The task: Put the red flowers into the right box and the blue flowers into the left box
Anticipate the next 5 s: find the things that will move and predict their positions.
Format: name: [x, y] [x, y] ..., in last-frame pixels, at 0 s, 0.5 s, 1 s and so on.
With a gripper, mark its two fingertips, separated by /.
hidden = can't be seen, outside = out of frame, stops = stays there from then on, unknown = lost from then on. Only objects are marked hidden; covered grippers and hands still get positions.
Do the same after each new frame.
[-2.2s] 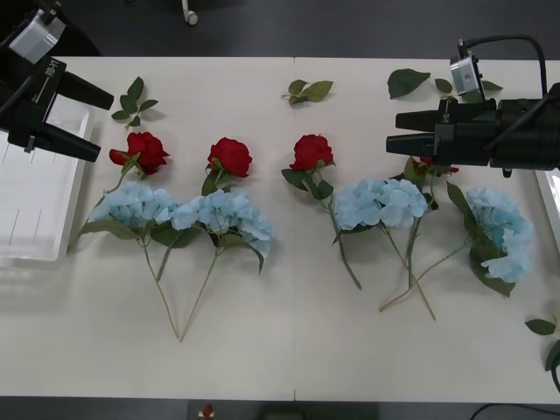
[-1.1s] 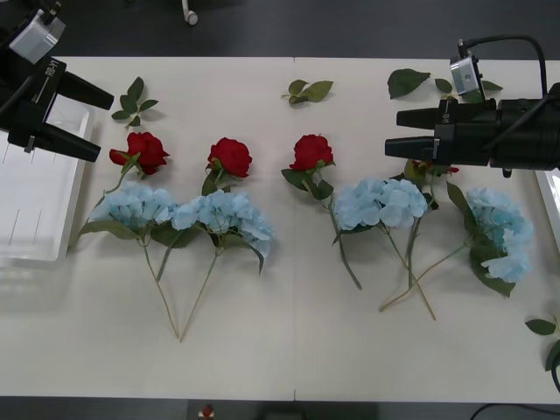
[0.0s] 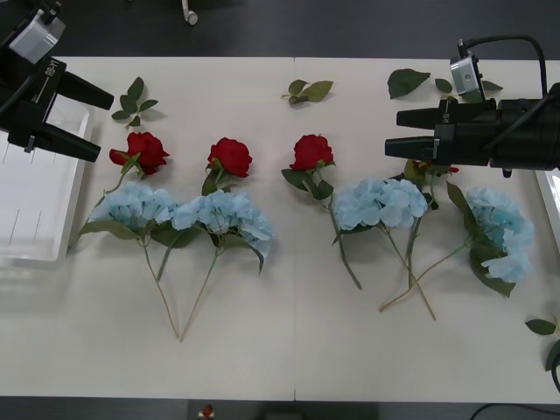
robot's left gripper: [97, 151]/[110, 105] [97, 151]/[110, 105] [97, 151]/[110, 105] [97, 151]/[110, 105] [96, 155]/[108, 112] [99, 148]/[96, 105] [98, 139]/[63, 123] [118, 156]/[76, 140] [109, 171]/[68, 150] [121, 190]/[83, 167] [139, 200]/[102, 179]
robot's right gripper: [385, 144]/[395, 119] [385, 144]/[395, 119] [385, 144]/[395, 119] [385, 144]/[395, 119] [385, 144]/[395, 119] [380, 181]/[389, 160] [394, 137]/[421, 175] [408, 194]/[444, 248] [431, 214]/[451, 269] [452, 219]/[476, 268] [454, 235]/[479, 280]

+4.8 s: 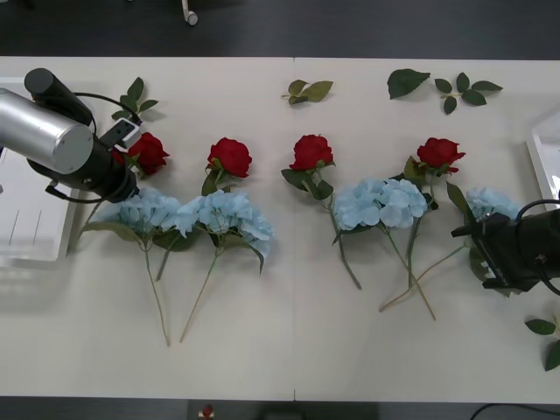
red rose: [131, 170] [131, 170] [118, 175] [136, 125] [172, 96] [221, 73] [259, 46] [291, 35] [319, 27] [327, 28] [327, 27]
blue hydrangea: [486, 243] [486, 243] [486, 243] [487, 243] [487, 241] [483, 211] [481, 173] [492, 185] [499, 196] [497, 201] [498, 202]
robot's left gripper: [138, 195]/[101, 173] [136, 203]/[102, 185] [120, 195]/[119, 194] [131, 154]/[130, 154] [169, 124]/[168, 124] [209, 100]/[209, 100] [260, 62]/[260, 62] [286, 49]/[286, 48] [326, 44]/[325, 44] stops
robot's right gripper: [455, 236]/[482, 282] [447, 224]/[471, 268] [444, 227]/[466, 265] [453, 237]/[464, 256] [462, 247]/[462, 247] [464, 239]/[464, 239] [490, 170]/[491, 171] [507, 206]/[507, 206] [496, 223]/[497, 223] [480, 229]/[503, 233] [472, 217]/[506, 218]

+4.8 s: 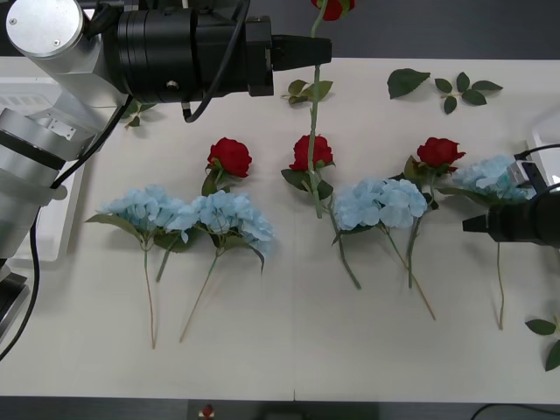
red rose: [327, 27] [327, 27] [327, 27] [327, 27] [327, 27] [328, 27] [328, 26] [331, 22] [337, 24] [399, 46] [448, 63]
robot's left gripper: [329, 47]/[329, 46] [329, 47]/[329, 46] [329, 47]/[329, 46] [329, 47]/[329, 46] [329, 47]/[329, 46] [329, 47]/[329, 46] [329, 47]/[329, 46] [330, 47]/[328, 45] [336, 53]/[323, 41] [324, 66]/[311, 55] [224, 117]/[212, 100]
robot's right gripper: [466, 226]/[504, 227] [465, 207]/[489, 202] [430, 193]/[439, 182] [390, 165]/[386, 147] [334, 170]/[340, 160] [303, 130]/[314, 126] [290, 128]/[294, 129] [286, 126]/[287, 126] [294, 128]/[294, 128] [355, 144]/[355, 144] [468, 176]/[468, 176]

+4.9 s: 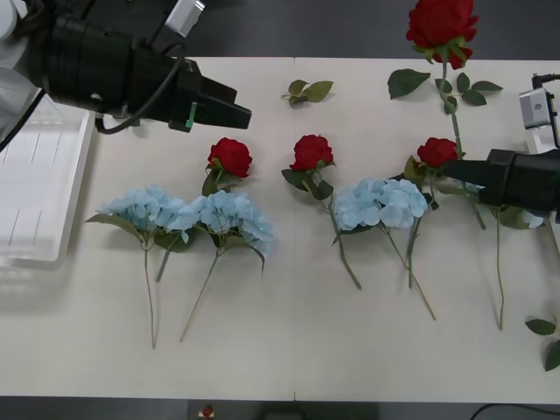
blue hydrangea: [145, 228] [145, 228] [145, 228] [145, 228] [145, 228] [145, 228] [145, 228] [146, 227] [136, 210] [82, 144] [48, 120]
robot's left gripper: [246, 117]/[235, 97] [166, 148]/[136, 135] [159, 212]/[113, 212] [149, 244]/[98, 247] [165, 266]/[118, 268] [172, 275]/[127, 275] [155, 274]/[140, 273] [148, 273]/[147, 273] [140, 265]/[140, 265] [64, 181]/[63, 181] [16, 147]/[16, 147]
robot's right gripper: [444, 167]/[444, 167] outside outside outside outside outside outside [504, 177]/[541, 190] [496, 224]/[547, 224] [491, 251]/[541, 246] [493, 243]/[542, 241]

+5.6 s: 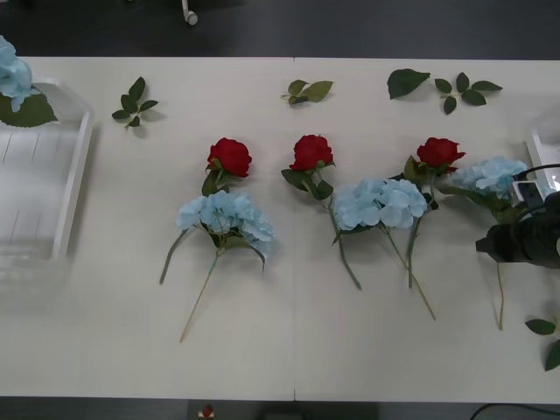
blue hydrangea: [7, 92] [10, 140] [12, 156] stops
blue hydrangea: [498, 202] [499, 202] [489, 188] [496, 98] [478, 43] [427, 24] [361, 13] [328, 7] [328, 8] [331, 10] [335, 12]
robot's left gripper: outside outside outside [12, 141]/outside [35, 132]/[18, 120] [88, 148]/[98, 130] [177, 140]/[188, 126] [240, 146]/[243, 133] [305, 159]/[296, 142] [324, 151]/[321, 147] [322, 149]/[322, 148]
robot's right gripper: [480, 247]/[521, 246] [491, 246]/[498, 246] [490, 232]/[490, 232] [488, 146]/[488, 146] [446, 94]/[447, 94] [407, 55]/[407, 55] [316, 46]/[316, 46] [296, 29]/[296, 30] stops

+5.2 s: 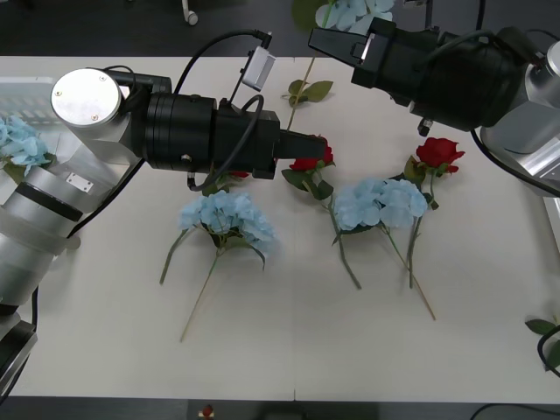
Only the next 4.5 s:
blue hydrangea: [336, 13] [267, 9] [135, 5] [31, 22] [2, 48] [10, 118] [20, 139] [26, 153] stops
robot's left gripper: [323, 147]/[323, 147] [295, 130]/[295, 130] [146, 123]/[146, 123] outside outside outside outside outside [8, 189]/outside [108, 177]/[60, 170]
robot's right gripper: [309, 32]/[313, 36] [317, 33]/[333, 40] [354, 50]/[368, 64] [407, 117]/[443, 132] [450, 137]/[493, 161] [437, 162]/[480, 182] [416, 177]/[457, 194] [416, 190]/[458, 200] [409, 198]/[446, 207] [421, 203]/[428, 204]

